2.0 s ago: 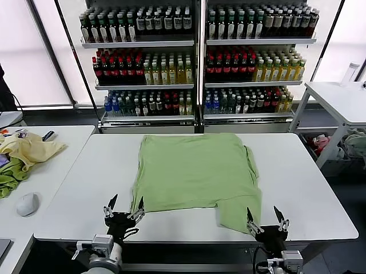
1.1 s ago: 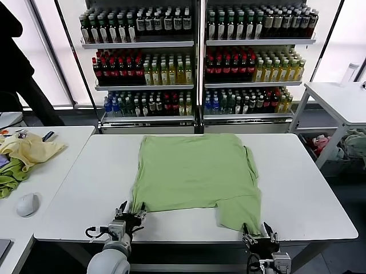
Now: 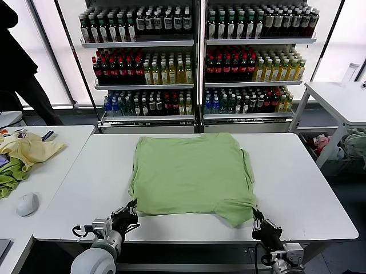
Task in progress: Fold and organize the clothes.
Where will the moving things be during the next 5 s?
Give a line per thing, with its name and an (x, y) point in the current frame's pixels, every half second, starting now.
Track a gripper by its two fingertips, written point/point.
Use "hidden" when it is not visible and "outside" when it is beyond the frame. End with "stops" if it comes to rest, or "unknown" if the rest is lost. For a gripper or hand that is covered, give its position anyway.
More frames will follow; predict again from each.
light green shirt: (192, 177) (193, 167) (192, 165) (192, 163) (192, 162) (192, 162) (190, 162) (191, 164) (191, 174) (192, 185) (192, 191)
robot's left gripper: (137, 197)/(138, 197) (138, 180)/(140, 180) (142, 173)/(143, 173) (141, 172)/(145, 173) (127, 175)/(144, 177) (128, 180)/(142, 181) (135, 181)/(138, 181) (136, 185)/(137, 185) (135, 195)/(137, 195) (127, 213)/(131, 213) (114, 198)/(131, 201)
robot's right gripper: (255, 203)/(253, 203) (256, 179)/(254, 179) (249, 166)/(247, 166) (244, 166)/(239, 167) (260, 175)/(243, 178) (258, 185)/(242, 186) (248, 186)/(242, 187) (248, 190)/(246, 190) (253, 204)/(251, 204) (262, 214)/(256, 215) (273, 191)/(252, 194)

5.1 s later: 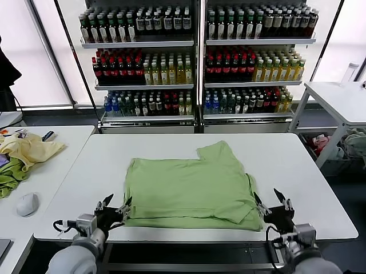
light green shirt: (192, 191) (192, 191) (192, 191) (192, 191) (191, 191) (189, 190) (189, 191) (190, 194) (188, 200) stops
robot's left gripper: (113, 193)/(133, 196) (118, 170)/(139, 171) (120, 159)/(139, 159) (125, 161)/(141, 161) (132, 164)/(138, 164) (133, 164)/(135, 164) (133, 160)/(134, 160) (132, 165)/(133, 166) (133, 178)/(134, 179) (129, 179)/(137, 180) (120, 188)/(141, 189)
robot's right gripper: (271, 184)/(249, 188) (252, 157)/(232, 159) (242, 146)/(224, 147) (235, 151)/(220, 151) (226, 153)/(221, 153) (226, 149)/(224, 149) (230, 148)/(228, 149) (237, 162)/(235, 162) (241, 181)/(240, 181) (243, 188)/(235, 189) (253, 191)/(232, 193)

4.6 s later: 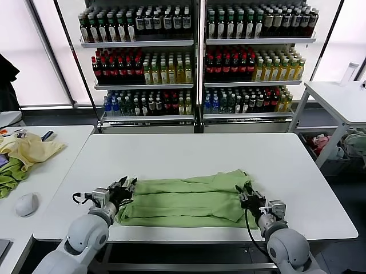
light green shirt: (188, 201) (188, 201) (185, 201) (176, 199) (143, 194) (133, 190) (139, 190) (145, 191) (150, 192) stops
robot's left gripper: (127, 178)/(137, 179) (119, 190)/(141, 190) (121, 197)/(137, 195) (123, 198)/(126, 198) (83, 182)/(84, 181) (82, 162)/(84, 162) (135, 164)/(136, 164) (164, 173)/(169, 172) (148, 172)/(165, 172) (116, 181)/(136, 178) (120, 189)/(138, 184)
robot's right gripper: (245, 188)/(234, 189) (253, 191)/(232, 193) (255, 191)/(234, 193) (256, 190)/(235, 192) (256, 189)/(235, 191) (258, 190)/(236, 192) (259, 193)/(237, 194) stops

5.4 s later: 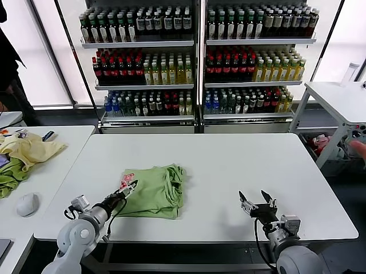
light green shirt: (150, 192) (148, 192) (146, 191) (122, 184) (83, 173) (98, 173) (127, 176) (155, 179) (155, 179) (156, 178) (158, 178)
robot's left gripper: (125, 191)/(139, 183) (127, 188)/(134, 180) (129, 183)/(130, 181) (108, 174)/(109, 173) (67, 147)/(68, 146) (126, 155)/(128, 155) (180, 162)/(185, 163) (163, 151)/(182, 155) (102, 156)/(127, 155) (87, 161)/(113, 160) (86, 164)/(112, 162)
robot's right gripper: (260, 194)/(238, 195) (261, 195)/(239, 196) (262, 195)/(239, 196) (262, 193)/(240, 194) (260, 192)/(237, 192) (263, 192)/(240, 192) (267, 188)/(244, 188) (251, 178)/(229, 179) (207, 172)/(186, 172) (188, 177)/(174, 176) (187, 175)/(185, 175)

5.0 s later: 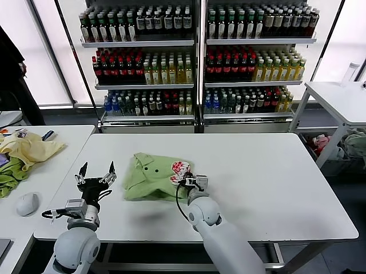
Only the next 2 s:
light green shirt: (158, 178) (177, 173) (198, 170) stops
robot's left gripper: (86, 164)/(112, 162) (91, 163)/(117, 162) (96, 165)/(122, 165) (99, 169)/(125, 169) (101, 175)/(128, 175)
robot's right gripper: (187, 175)/(185, 175) (204, 163)/(202, 163) (230, 154)/(224, 155) (258, 154)/(239, 157) (280, 164)/(254, 166)

